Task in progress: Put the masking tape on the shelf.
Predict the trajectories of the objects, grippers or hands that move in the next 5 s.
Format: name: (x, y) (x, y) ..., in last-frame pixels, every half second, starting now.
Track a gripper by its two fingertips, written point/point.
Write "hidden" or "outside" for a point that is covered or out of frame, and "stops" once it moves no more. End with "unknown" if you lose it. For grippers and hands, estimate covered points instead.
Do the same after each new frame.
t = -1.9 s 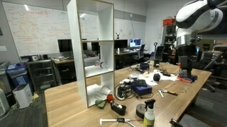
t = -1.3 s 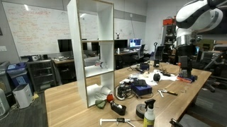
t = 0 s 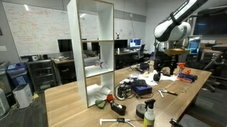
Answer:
gripper: (171, 75)/(160, 77) (167, 80)/(155, 81) (164, 85)/(153, 87) (162, 94)/(151, 95) (157, 100)/(146, 100) (154, 104)/(143, 104) (153, 109)/(143, 109) (157, 112)/(146, 112) (158, 111)/(147, 111) (157, 111)/(147, 111) (153, 113)/(150, 113)

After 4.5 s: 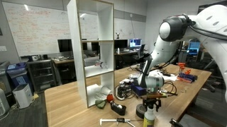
black tape roll: (143, 111) (145, 111) (144, 103) (144, 94) (138, 82) (126, 70) (115, 63) (109, 66) (103, 72) (99, 67) (98, 65)
gripper: (157, 111)/(147, 112) (153, 113)/(150, 113) (152, 108)/(150, 108) (151, 95)/(149, 95) (146, 81)/(144, 81) (132, 66)/(130, 67) (122, 60)/(120, 61) (117, 64)/(115, 65) (109, 71)/(108, 72) (106, 64)/(104, 65) (104, 63)/(102, 64)

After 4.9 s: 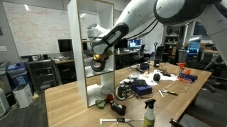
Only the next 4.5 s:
gripper: (104, 63)/(103, 64) (103, 64)/(102, 65) (105, 63)/(101, 64) (108, 61)/(100, 64) (113, 61)/(105, 65) (115, 62)/(107, 66) (119, 54)/(111, 58) (133, 49)/(128, 53) (157, 53)/(155, 56) (180, 59)/(180, 61)

